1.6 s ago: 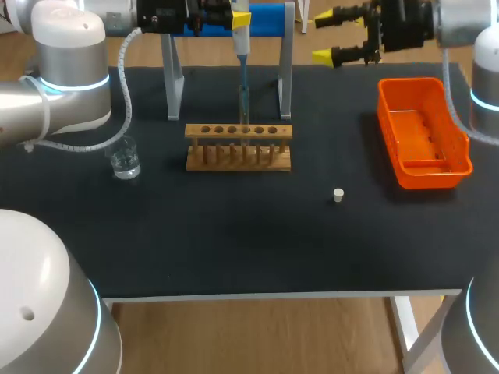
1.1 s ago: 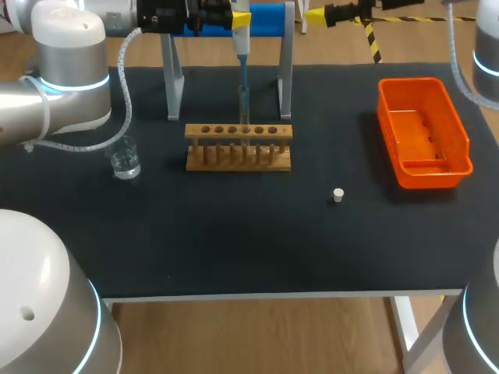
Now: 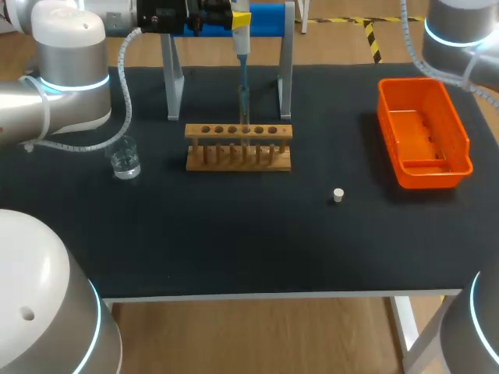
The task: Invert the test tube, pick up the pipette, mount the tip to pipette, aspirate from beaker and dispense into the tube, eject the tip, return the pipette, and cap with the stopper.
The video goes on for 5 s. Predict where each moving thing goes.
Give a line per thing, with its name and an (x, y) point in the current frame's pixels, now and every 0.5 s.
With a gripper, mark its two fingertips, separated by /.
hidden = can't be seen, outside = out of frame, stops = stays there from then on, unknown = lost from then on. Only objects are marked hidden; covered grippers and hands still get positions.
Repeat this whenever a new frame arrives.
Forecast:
robot's right gripper: outside outside outside outside outside outside outside outside outside outside (287, 44)/(284, 18)

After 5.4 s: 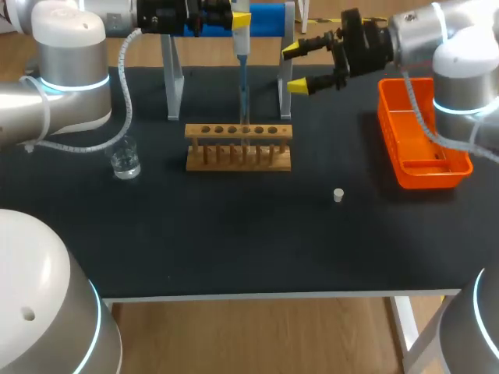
white and blue pipette: (242, 36) (242, 36) (242, 36) (242, 36) (242, 36) (242, 36) (242, 36) (242, 35) (243, 33) (244, 30) (243, 26)
robot's left gripper: (249, 9)/(250, 16) (249, 9)/(250, 16) (249, 9)/(250, 16) (249, 9)/(250, 16) (249, 9)/(250, 16) (249, 9)/(250, 16) (249, 9)/(250, 16) (249, 9)/(250, 16) (249, 6)/(251, 12) (252, 3)/(254, 9) outside/(254, 5)
robot's right gripper: (285, 86)/(280, 58) (267, 114)/(263, 85) (252, 119)/(251, 92) (239, 125)/(240, 97) (232, 127)/(235, 100) (228, 128)/(231, 100) (225, 126)/(228, 98) stops

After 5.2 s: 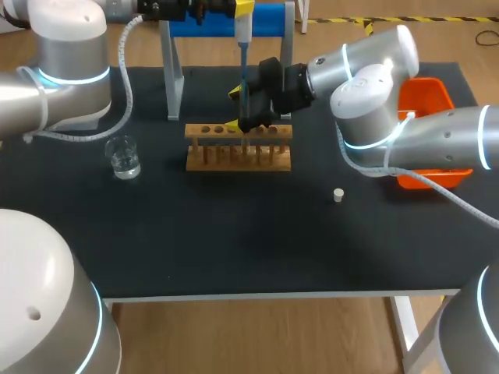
white and blue pipette: (243, 24) (243, 18) (245, 14) (247, 9) (247, 4) (231, 1) (191, 19) (171, 65) (190, 98) (221, 106) (226, 105)
robot's left gripper: outside/(254, 3) outside outside outside outside outside outside (172, 39)/(176, 46) (198, 81)/(200, 90) (229, 83)/(230, 92) (240, 80)/(242, 89)

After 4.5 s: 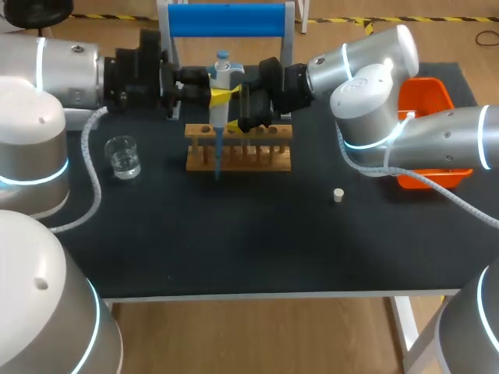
white and blue pipette: (221, 106) (226, 105) (231, 105) stops
robot's left gripper: (229, 83)/(230, 92) (240, 80)/(242, 89) stops
robot's right gripper: (224, 126)/(227, 99) (224, 126)/(227, 99) (224, 126)/(227, 99) (225, 126)/(228, 99) (250, 123)/(253, 94) (274, 130)/(273, 99) (276, 133)/(273, 103) (254, 134)/(252, 102) (241, 130)/(241, 99) (228, 122)/(226, 94) (219, 113)/(217, 96)

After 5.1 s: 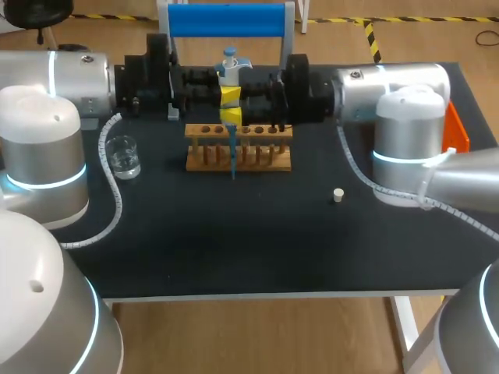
white and blue pipette: (232, 104) (231, 104) (231, 104) (242, 104) (266, 100) (310, 88) (339, 80) (345, 79) (368, 71) (415, 54) (440, 53)
robot's left gripper: (238, 80)/(240, 88) (238, 80)/(240, 88) (238, 80)/(240, 88) (235, 72)/(243, 97) stops
robot's right gripper: (217, 112)/(215, 96) (214, 112)/(213, 98) (214, 110)/(213, 102) (221, 110)/(220, 102) (250, 106)/(248, 98) (297, 93)/(294, 85) (334, 86)/(330, 77) (333, 85)/(329, 77) (350, 76)/(345, 68) (407, 59)/(402, 52) (435, 56)/(430, 48)

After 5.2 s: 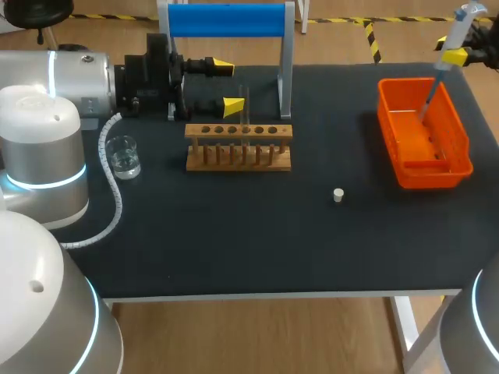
robot's left gripper: (235, 70)/(244, 99) (235, 70)/(244, 99) (235, 70)/(244, 99) (235, 70)/(244, 99) (235, 70)/(244, 99) (236, 69)/(245, 99) (280, 39)/(296, 66) (333, 21)/(349, 48) (379, 7)/(396, 33) (400, 6)/(413, 27) (406, 15)/(407, 17)
robot's right gripper: (439, 55)/(434, 47) (450, 53)/(445, 46) (449, 57)/(443, 50) stops

